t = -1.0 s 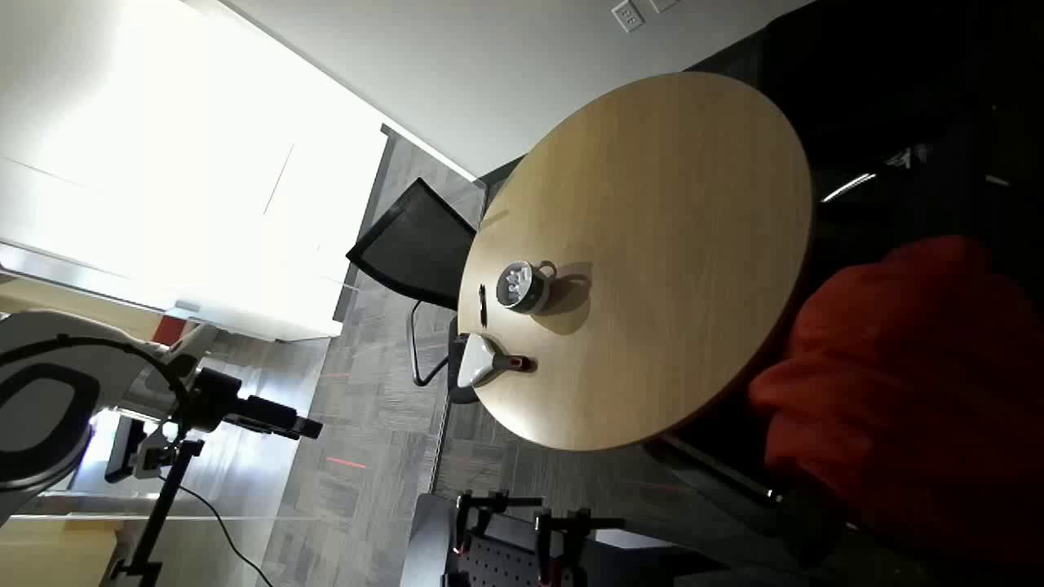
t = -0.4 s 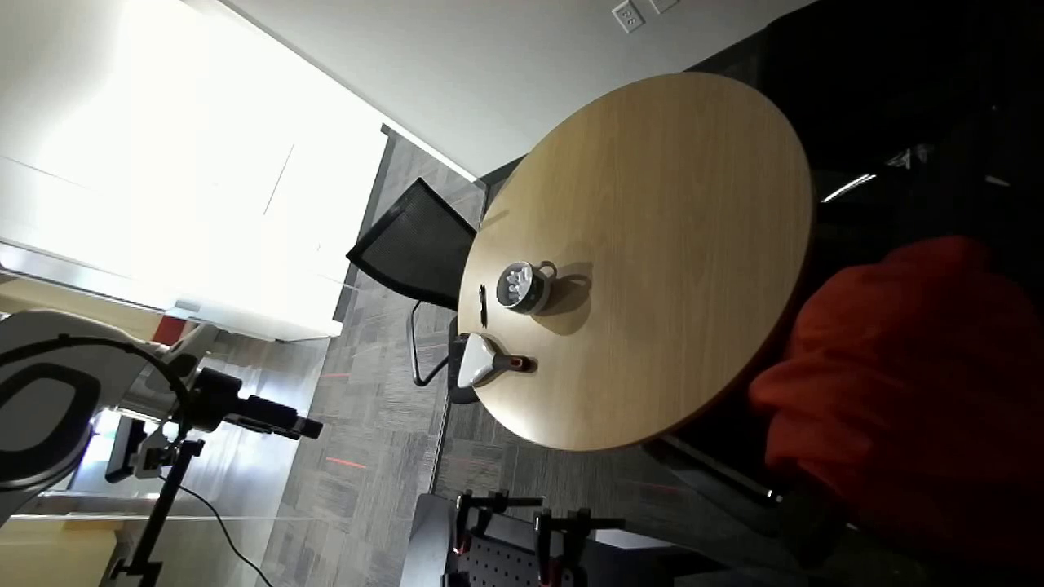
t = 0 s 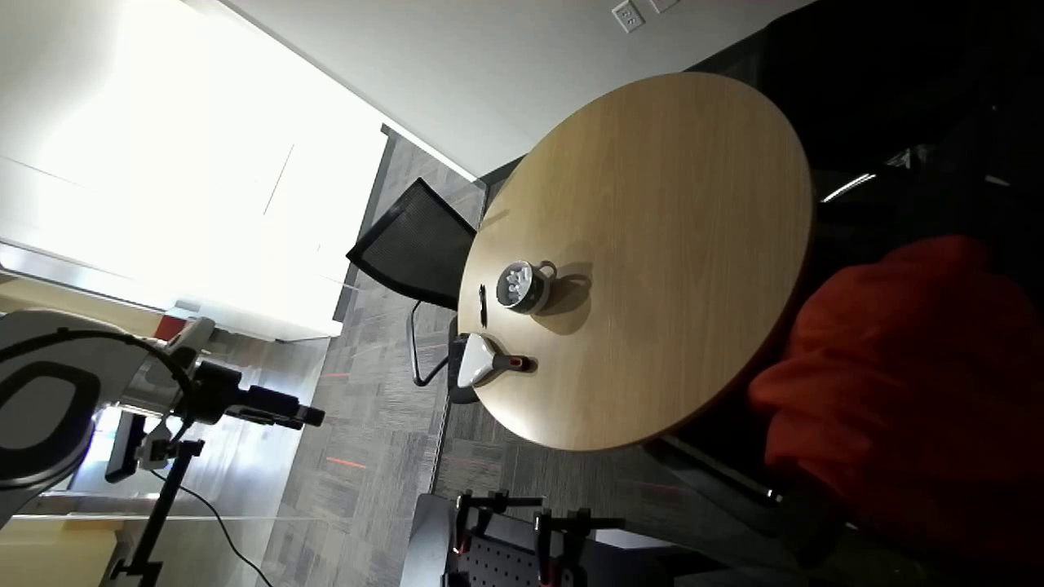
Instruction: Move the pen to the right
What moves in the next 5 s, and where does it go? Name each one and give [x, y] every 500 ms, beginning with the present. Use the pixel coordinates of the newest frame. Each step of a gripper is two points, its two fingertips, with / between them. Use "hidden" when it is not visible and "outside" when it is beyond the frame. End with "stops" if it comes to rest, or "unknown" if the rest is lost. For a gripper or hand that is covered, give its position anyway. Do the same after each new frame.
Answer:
gripper: [323, 416]/[304, 421] [369, 337]/[349, 352] [379, 327]/[358, 343] [397, 315]/[376, 334] [440, 299]/[421, 318] [447, 298]/[428, 316] [451, 287]/[431, 304] [469, 288]/[448, 302] [479, 286]/[457, 298] [484, 291]/[463, 302] [489, 295]/[468, 306]

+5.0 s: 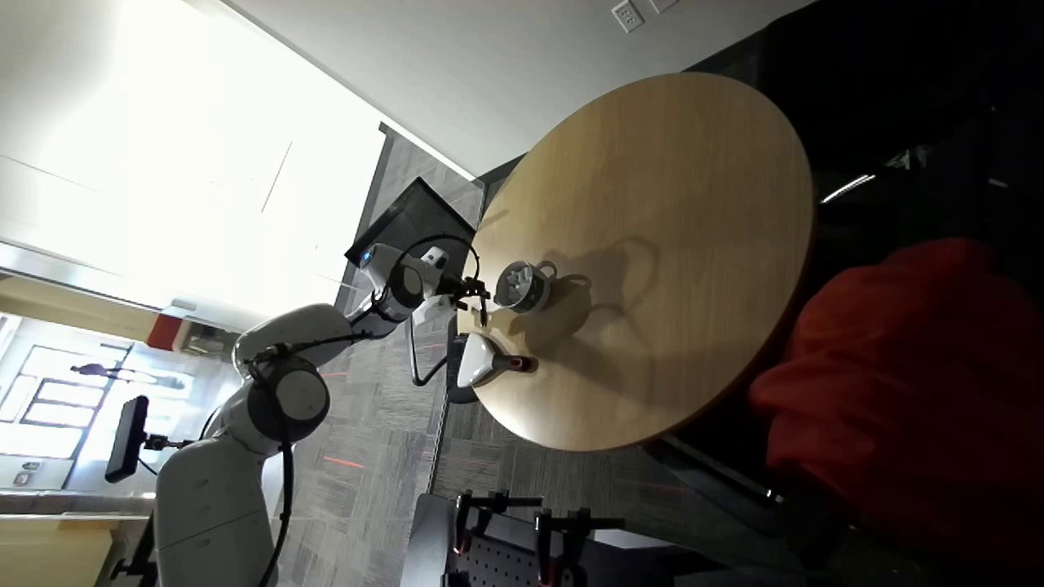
dark pen: [483, 305] [483, 305] [477, 290] [472, 273] [470, 261] [493, 268] [521, 261] [574, 254] [598, 259] [616, 248] [640, 251]
gripper: [489, 295]/[468, 306] [485, 295]/[475, 301] [480, 297]/[477, 299] [467, 269]/[463, 271] [475, 245]/[472, 246] [491, 260]/[488, 260] [526, 248]/[522, 248] [588, 237]/[583, 235] [610, 249]/[605, 246] [629, 240]/[625, 236] [644, 235]/[635, 222]

